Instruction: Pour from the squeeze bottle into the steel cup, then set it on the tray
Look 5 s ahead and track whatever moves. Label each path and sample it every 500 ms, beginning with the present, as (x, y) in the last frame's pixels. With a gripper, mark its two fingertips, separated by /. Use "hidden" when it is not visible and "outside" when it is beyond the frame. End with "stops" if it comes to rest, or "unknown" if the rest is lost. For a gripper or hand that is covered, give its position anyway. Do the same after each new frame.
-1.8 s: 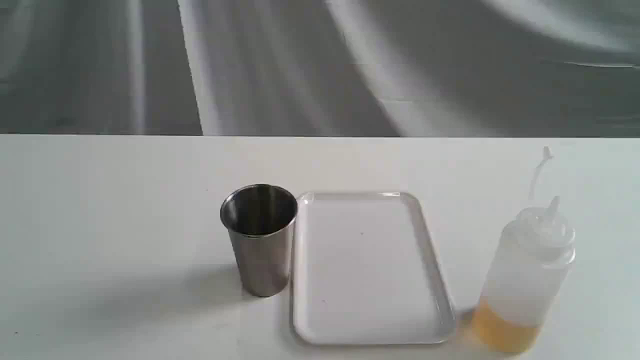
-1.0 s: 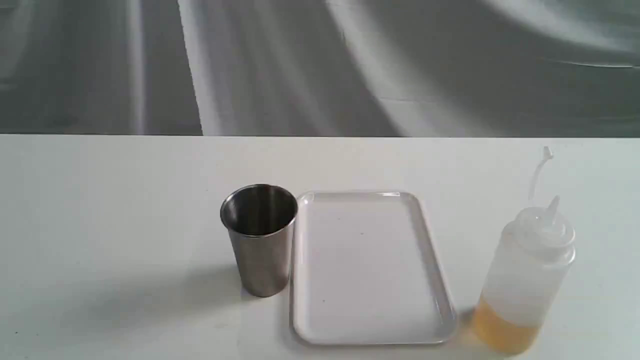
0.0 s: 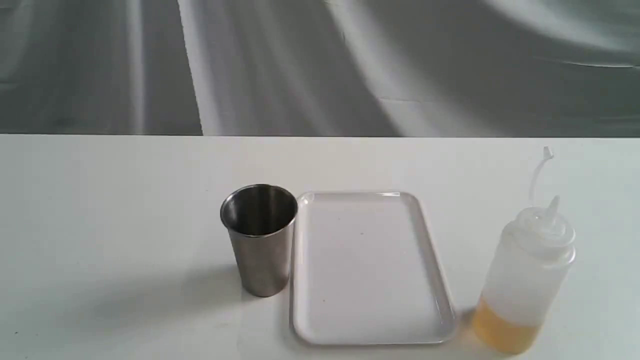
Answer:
robot's right gripper: outside outside outside outside outside outside outside outside outside outside (619, 27)/(619, 27)

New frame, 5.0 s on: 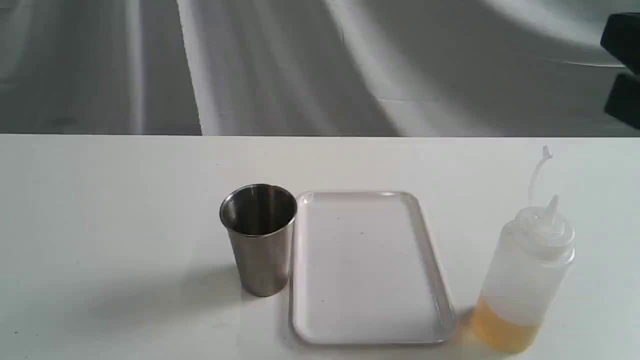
robot's right gripper: (619, 27)/(619, 27) (610, 149)/(610, 149) (606, 176)/(606, 176) (611, 174)/(611, 174) (611, 252)/(614, 252) (549, 266)/outside (512, 268)/(613, 256) (501, 273)/(599, 265) (491, 281)/(584, 269) (488, 282)/(580, 273) (479, 274)/(568, 262)

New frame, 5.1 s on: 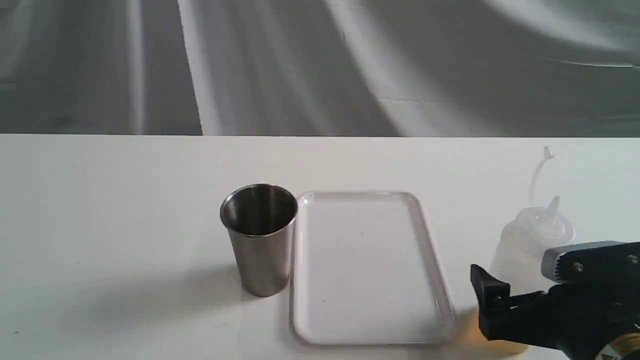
translucent squeeze bottle: (524, 277) (524, 277) (524, 277) (519, 271) (517, 266) (544, 207) (535, 120) (519, 49) (490, 36) (452, 62) (410, 91)
robot's right gripper: (478, 274)/(568, 262) (476, 287)/(563, 275) (466, 285)/(551, 275) (459, 270)/(542, 261) (473, 271)/(529, 265) (488, 229)/(547, 225) (477, 141)/(541, 124) (458, 40)/(525, 13) (448, 54)/(510, 20) (405, 68)/(461, 29) (370, 127)/(413, 85)

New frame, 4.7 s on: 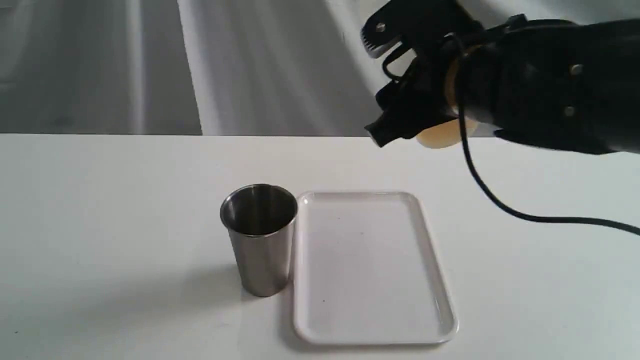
translucent squeeze bottle: (437, 72) (391, 104) (358, 130) (359, 140) (361, 151) (364, 153) (365, 152) (375, 146) (366, 138) (359, 132) (356, 126)
robot's right gripper: (390, 96)/(440, 57) (365, 145)/(402, 99) (361, 164)/(388, 113) (366, 170)/(382, 115) (378, 181)/(382, 125) (378, 180)/(382, 123) (381, 175)/(384, 119) (393, 166)/(393, 110) (384, 157)/(374, 103) (383, 145)/(368, 92) (383, 135)/(362, 84)

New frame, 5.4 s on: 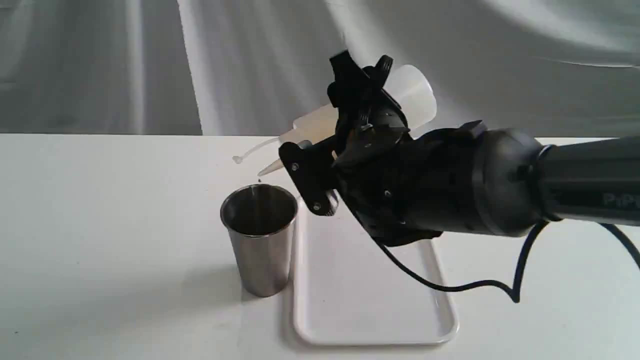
translucent squeeze bottle: (354, 121) (354, 121) (354, 121) (354, 121) (355, 120) (357, 135) (350, 129) (336, 105) (332, 75) (333, 43) (381, 28)
robot's right gripper: (380, 135)/(357, 85) (381, 133)/(354, 86) (383, 133)/(352, 87) (383, 132)/(352, 87) (384, 132)/(352, 86) (383, 146)/(366, 94) (373, 175)/(380, 120) (337, 163)/(369, 116) (311, 111)/(354, 65) (279, 86)/(326, 38) (350, 44)/(409, 5)

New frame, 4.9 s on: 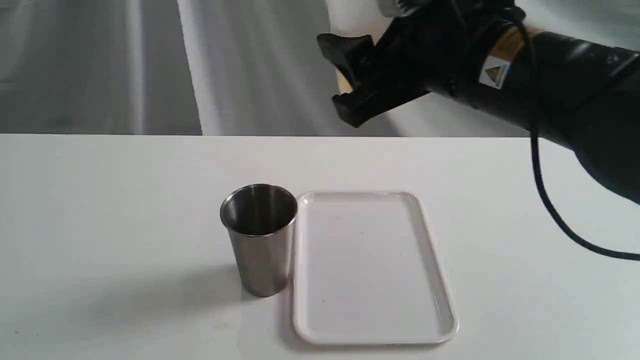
translucent squeeze bottle: (368, 20) (432, 60) (469, 68) (485, 91) (501, 114) (496, 137) (460, 146) (414, 167) (386, 196) (378, 216) (377, 224)
robot's right gripper: (335, 41)/outside (381, 100)/(437, 68) (412, 88)/(475, 60) (449, 111)/(510, 88) (458, 127)/(514, 107) (437, 153)/(488, 135) (406, 161)/(450, 142) (366, 187)/(405, 168) (345, 217)/(381, 194) (346, 240)/(380, 215) (344, 244)/(378, 218)

